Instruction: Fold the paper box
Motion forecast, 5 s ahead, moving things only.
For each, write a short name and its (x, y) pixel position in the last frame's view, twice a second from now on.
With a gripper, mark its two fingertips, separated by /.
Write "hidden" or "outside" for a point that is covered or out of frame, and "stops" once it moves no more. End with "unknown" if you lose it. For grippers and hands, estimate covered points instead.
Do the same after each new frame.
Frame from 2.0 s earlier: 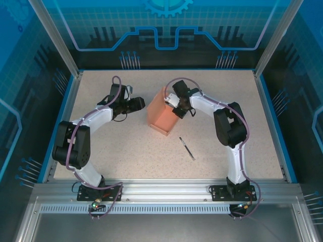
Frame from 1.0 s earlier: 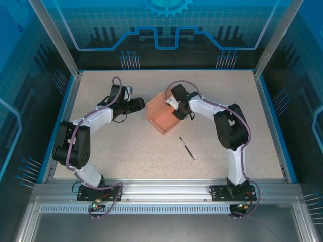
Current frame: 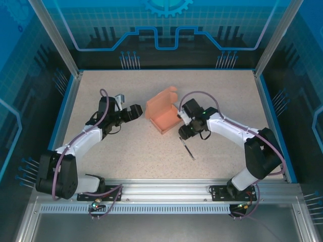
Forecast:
black pen: (187, 148) (187, 148) (187, 148) (181, 138) (170, 121) (164, 115) (166, 114) (167, 114) (167, 116) (167, 118) (167, 118)
robot's left gripper: (128, 115)/(141, 110) (128, 115)/(140, 110) (128, 116)/(140, 111) (128, 116)/(140, 111) (125, 115)/(137, 110) (124, 113)/(136, 109) (123, 113)/(135, 109) (123, 113)/(135, 109) (123, 113)/(135, 109) (123, 113)/(135, 109) (120, 113)/(133, 109)
robot's right gripper: (183, 134)/(191, 130) (183, 149)/(188, 146) (185, 150)/(187, 148) (182, 141)/(183, 141) (168, 119)/(169, 119) (164, 115)/(165, 115) (166, 114)/(167, 115) (167, 114)/(167, 115) (167, 115)/(168, 116) (168, 115)/(170, 117) (177, 105)/(185, 106)

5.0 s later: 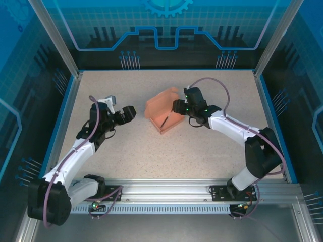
robot's left gripper: (120, 113)/(133, 109) (114, 112)/(129, 107) (115, 113)/(129, 107) (126, 112)/(138, 108) (134, 111)/(147, 113) (139, 105)/(148, 108) (144, 106)/(148, 107) (147, 107)/(148, 107) (148, 105)/(148, 105) (147, 104)/(147, 104) (148, 102)/(148, 102)
robot's right gripper: (176, 105)/(184, 106) (181, 112)/(192, 113) (174, 115)/(183, 115) (173, 121)/(182, 120) (177, 103)/(186, 98) (175, 101)/(180, 97) (176, 101)/(178, 99) stops

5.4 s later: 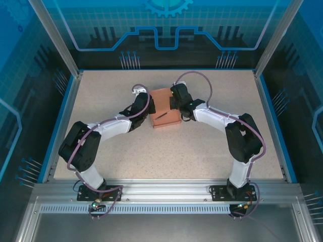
salmon paper box: (165, 108) (165, 109) (168, 112) (166, 115) (166, 117) (165, 119) (165, 121) (165, 124) stops
black pen: (163, 114) (163, 115) (165, 118) (164, 120) (164, 121) (163, 122) (164, 123) stops
robot's left gripper: (148, 102)/(148, 102) (149, 102)/(149, 102) (151, 108)/(151, 108) (150, 110)/(151, 110) (150, 112)/(150, 112) (150, 114)/(150, 114) (149, 116)/(149, 116) (149, 119)/(150, 119) (149, 121)/(150, 121) (146, 125)/(152, 125) (141, 122)/(151, 123)
robot's right gripper: (177, 98)/(177, 98) (178, 100)/(178, 100) (180, 104)/(180, 104) (179, 107)/(179, 107) (179, 110)/(179, 110) (179, 112)/(179, 112) (179, 114)/(179, 114) (179, 117)/(179, 117) (180, 119)/(180, 119) stops

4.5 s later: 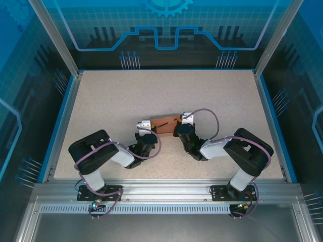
robot's left gripper: (146, 125)/(152, 125) (142, 122)/(152, 123) (139, 108)/(150, 109) (152, 99)/(163, 101) (158, 108)/(168, 110) (159, 115)/(169, 117) (157, 118)/(167, 120) (157, 118)/(167, 120) (158, 119)/(168, 121) (156, 117)/(167, 120) (150, 119)/(161, 120)
robot's right gripper: (181, 120)/(181, 120) (181, 120)/(181, 120) (181, 120)/(181, 120) (181, 120)/(181, 120) (181, 119)/(181, 119) (180, 121)/(181, 121) (184, 128)/(188, 127) (187, 126)/(194, 124) (182, 115)/(190, 114) (182, 121)/(190, 121) (182, 122)/(190, 121)

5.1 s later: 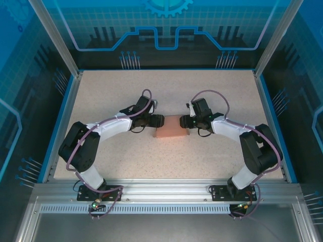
robot's left gripper: (150, 120)/(161, 121) (149, 126)/(160, 127) (148, 124)/(159, 125) (150, 128)/(159, 128) (149, 126)/(159, 127) (152, 111)/(164, 112) (158, 121)/(168, 122) (158, 131)/(166, 131) (158, 127)/(166, 128) stops
robot's right gripper: (182, 122)/(190, 121) (180, 123)/(188, 122) (181, 121)/(189, 120) (180, 127)/(186, 126) (179, 120)/(187, 119) (182, 122)/(192, 118) (181, 144)/(191, 141) (181, 137)/(189, 138) (181, 134)/(187, 136) (179, 132)/(184, 134) (177, 131)/(181, 132)

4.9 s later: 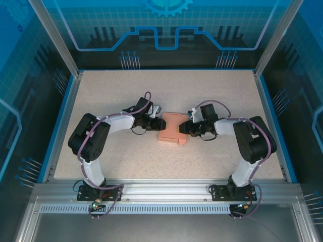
robot's left gripper: (160, 128)/(165, 128) (160, 126)/(166, 126) (160, 125)/(166, 125) (161, 125)/(167, 124) (165, 130)/(171, 130) (164, 129)/(170, 129) (161, 128)/(169, 130) (166, 133)/(177, 139) (170, 131)/(181, 138) (171, 130)/(179, 135) (171, 131)/(177, 135)
robot's right gripper: (178, 131)/(181, 132) (176, 128)/(179, 129) (174, 128)/(177, 129) (173, 127)/(177, 128) (171, 123)/(174, 123) (173, 123)/(175, 124) (174, 123)/(175, 124) (174, 123)/(175, 124) (174, 123)/(174, 123) (173, 122)/(175, 122) (172, 121)/(177, 122)

